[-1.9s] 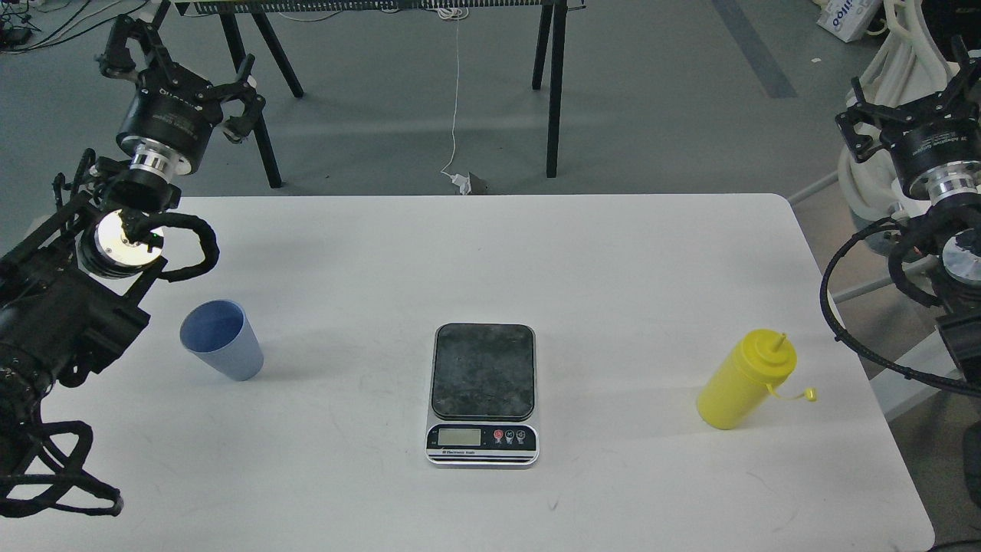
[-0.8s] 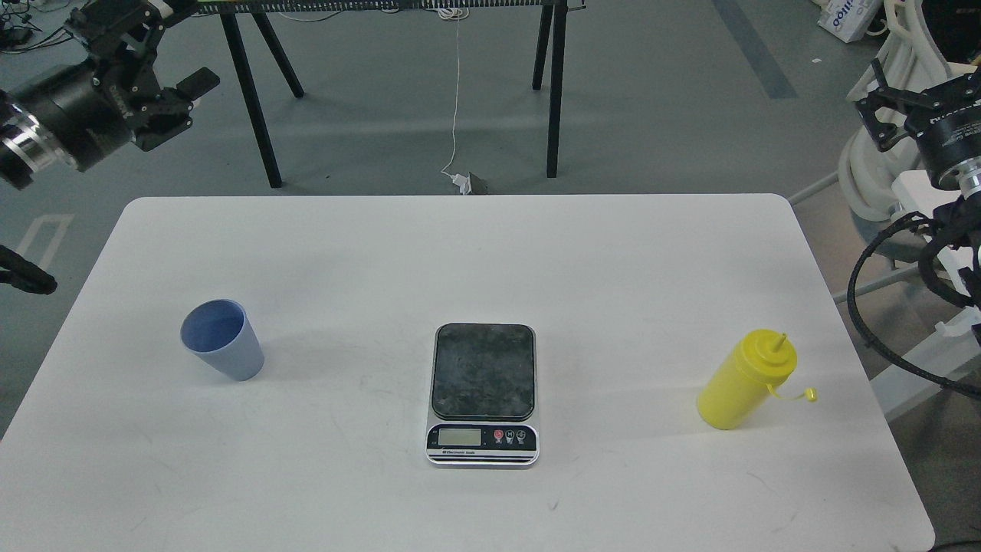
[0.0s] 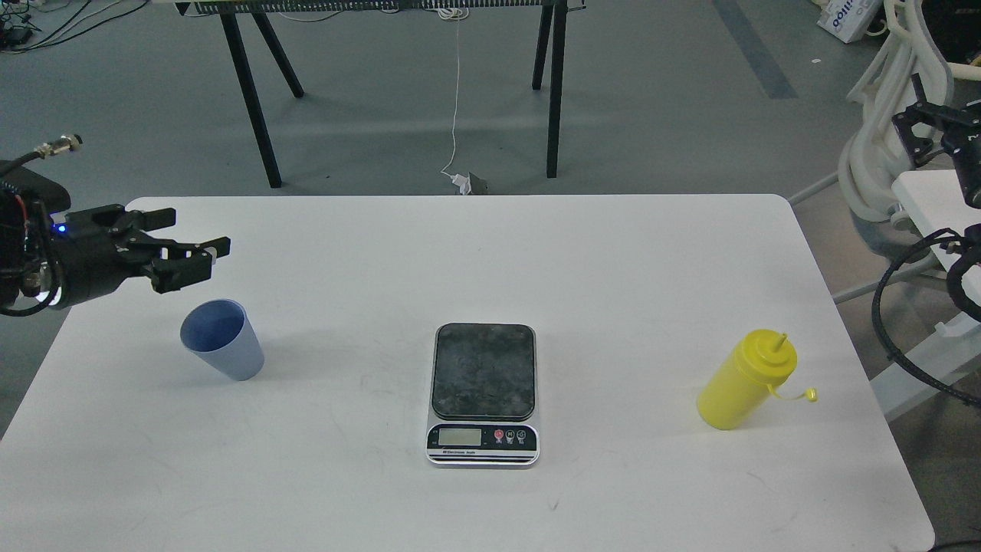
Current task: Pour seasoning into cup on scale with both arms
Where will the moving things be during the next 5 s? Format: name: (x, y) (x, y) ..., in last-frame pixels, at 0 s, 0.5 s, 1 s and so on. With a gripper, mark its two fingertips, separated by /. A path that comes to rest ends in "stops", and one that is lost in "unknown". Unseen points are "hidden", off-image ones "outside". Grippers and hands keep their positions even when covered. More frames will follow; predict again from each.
blue plastic cup: (222, 339) (222, 339) (229, 336) (326, 260) (449, 321) (478, 343) (483, 340) stops
robot's left gripper: (231, 246)/(182, 219) (222, 312)/(184, 290) (217, 324)/(214, 322) (300, 236)/(298, 234) (479, 302)/(477, 299) (476, 328)/(468, 316) (511, 309)/(475, 273) outside/(423, 44) outside/(299, 30) outside/(274, 53) outside/(257, 50)
robot's right gripper: outside/(926, 72) outside/(928, 75) outside/(930, 78) outside/(968, 84) outside outside outside outside (936, 416)/(853, 427) (848, 389)/(772, 403) (785, 388)/(718, 404)

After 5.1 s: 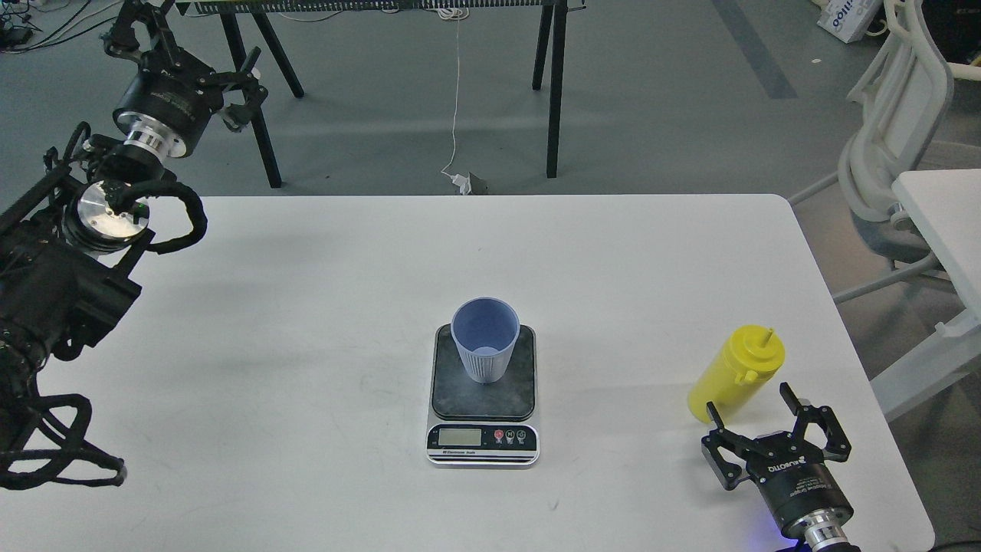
yellow squeeze bottle: (736, 374) (737, 342) (737, 299) (704, 108) (556, 76) (521, 108) (512, 142) (543, 139) (696, 111) (815, 217) (734, 310)
robot's left gripper: outside/(255, 49) outside/(242, 46) outside/(241, 40) outside/(236, 40) outside/(245, 46) outside/(228, 47) outside/(227, 43) outside/(218, 30) outside/(195, 16) outside/(206, 30) outside/(208, 32)
robot's right gripper: (782, 383)/(714, 399) (743, 347)/(696, 359) (765, 258)/(732, 269) (689, 66)/(666, 96) (518, 72)/(529, 92) (463, 191)/(480, 186) (461, 218)/(477, 211) (520, 134)/(533, 146) (707, 76)/(691, 104) (826, 193)/(795, 208) (742, 291)/(711, 300)

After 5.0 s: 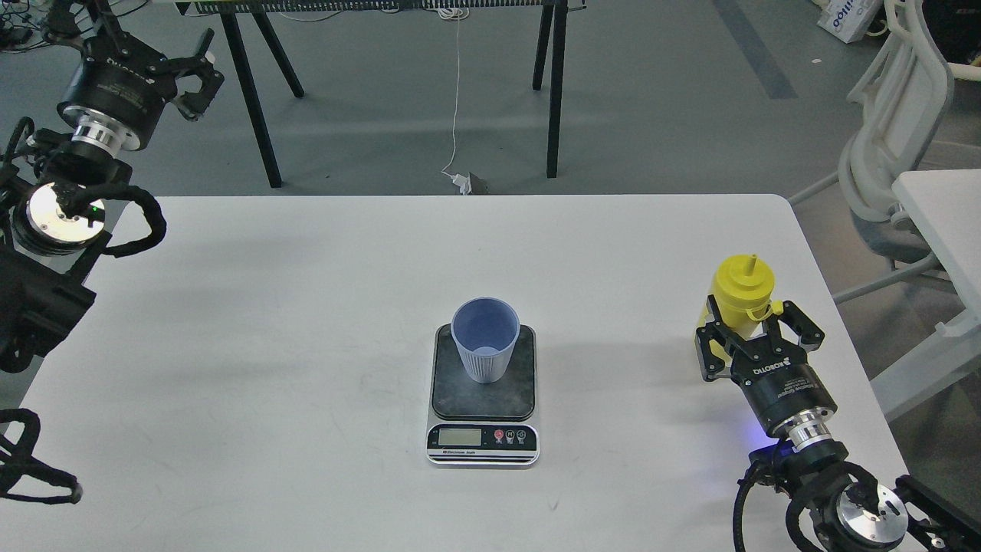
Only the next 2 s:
yellow squeeze bottle: (736, 308) (735, 336) (745, 354) stops
robot's left gripper: outside/(208, 32) outside/(228, 21) outside/(219, 15) stops
robot's right gripper: (743, 289)/(712, 298) (749, 332)/(710, 344) (794, 369)/(727, 387) (939, 322)/(865, 356) outside/(921, 90)

